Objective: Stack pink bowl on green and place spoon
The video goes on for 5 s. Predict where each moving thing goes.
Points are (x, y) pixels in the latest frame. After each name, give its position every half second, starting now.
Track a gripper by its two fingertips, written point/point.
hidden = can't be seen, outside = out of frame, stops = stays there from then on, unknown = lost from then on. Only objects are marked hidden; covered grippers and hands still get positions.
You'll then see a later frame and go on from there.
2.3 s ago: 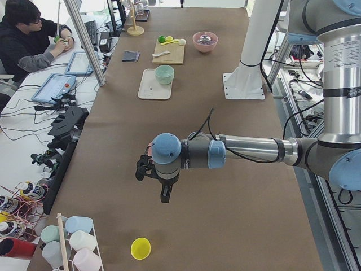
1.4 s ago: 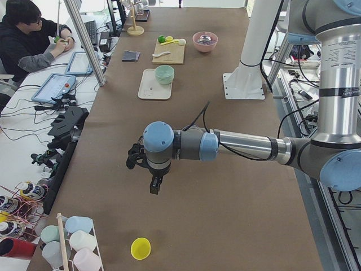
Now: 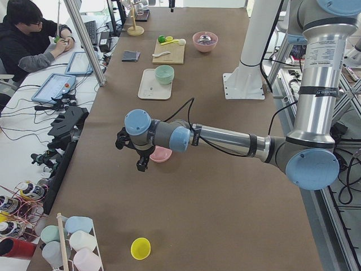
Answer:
small pink bowl: (160, 153) (160, 153) (160, 153) (160, 153) (160, 153) (154, 135) (148, 115) (151, 95) (157, 75) (161, 63) (163, 68)
robot's left gripper: (146, 167)/(153, 150) (150, 170)/(154, 154) (150, 168)/(155, 153) (153, 165)/(156, 154) (154, 161)/(156, 157) (154, 153)/(154, 153) (149, 127)/(149, 127) (155, 87)/(155, 87) (164, 69)/(163, 68) (162, 70)/(162, 70) (165, 73)/(165, 73)
robot's right gripper: (172, 12)/(170, 8) (170, 19)/(168, 13) stops

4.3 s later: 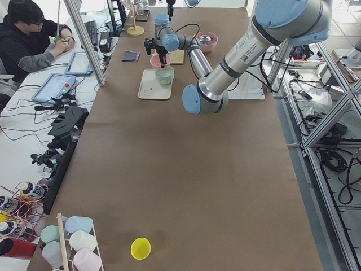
small pink bowl: (160, 62) (162, 66) (164, 70) (164, 70) (164, 70) (164, 71) (164, 71) hidden (164, 71) stops
robot's left gripper: (163, 68)/(163, 68) (164, 73)/(164, 72) (166, 75)/(166, 75) (166, 77)/(166, 77) (166, 77)/(166, 77) (164, 81)/(163, 76) (165, 80)/(164, 69) (160, 92)/(162, 80) (149, 116)/(154, 104) (143, 157)/(152, 141) (144, 170)/(155, 153)
robot's right gripper: (170, 20)/(169, 15) (170, 20)/(169, 15) (170, 20)/(168, 15) (170, 20)/(168, 15) (170, 20)/(168, 15) (170, 21)/(168, 15) (170, 22)/(168, 16) (169, 26)/(167, 20) (169, 35)/(166, 29) (170, 45)/(166, 39) (168, 50)/(165, 44)

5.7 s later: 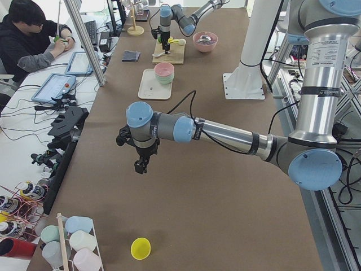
white spoon: (161, 54) (161, 54) (161, 54) (160, 53) (159, 53) (156, 52) (154, 53) (158, 59) (161, 65) (162, 67) (163, 66)
robot's right gripper: (166, 54)/(163, 49) (165, 54)/(163, 51) (165, 55)/(163, 52) (165, 54)/(164, 53) (163, 53)/(163, 52) (159, 52)/(158, 51) (159, 54)/(159, 53) (164, 66)/(164, 64) (166, 69)/(166, 67) stops

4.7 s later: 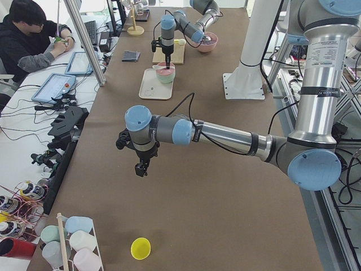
white spoon: (162, 67) (164, 66) (166, 66) (168, 67) stops
robot's left gripper: (145, 174)/(155, 157) (145, 174)/(155, 157) (145, 174)/(155, 157) (145, 174)/(155, 157) (147, 175)/(154, 157) (157, 185)/(163, 166) (166, 193)/(170, 173) (170, 194)/(173, 173) stops
robot's right gripper: (167, 69)/(167, 67) (169, 67)/(169, 65) (170, 67)/(170, 65) (170, 68)/(170, 63) (165, 65)/(165, 56) (154, 47)/(155, 39) (152, 26)/(152, 20) (162, 9)/(162, 3) (178, 7)/(178, 2) (182, 6)/(182, 1) (182, 6)/(182, 1)

